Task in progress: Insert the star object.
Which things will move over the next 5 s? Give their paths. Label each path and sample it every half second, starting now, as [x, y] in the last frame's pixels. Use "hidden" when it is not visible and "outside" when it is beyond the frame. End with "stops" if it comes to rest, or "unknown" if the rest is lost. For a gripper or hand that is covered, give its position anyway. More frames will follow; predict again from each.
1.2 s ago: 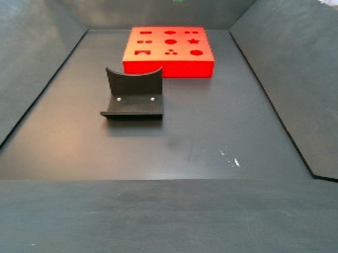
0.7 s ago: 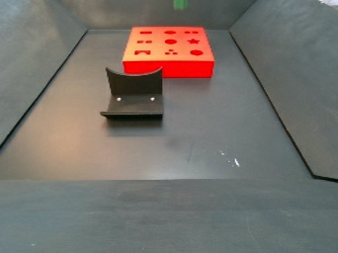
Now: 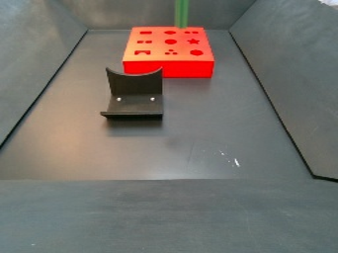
green star peg: [182, 13] [187, 15] [195, 16] [193, 19] [190, 19] [192, 18] [192, 17] [192, 18] [193, 19] [194, 20] [190, 20]

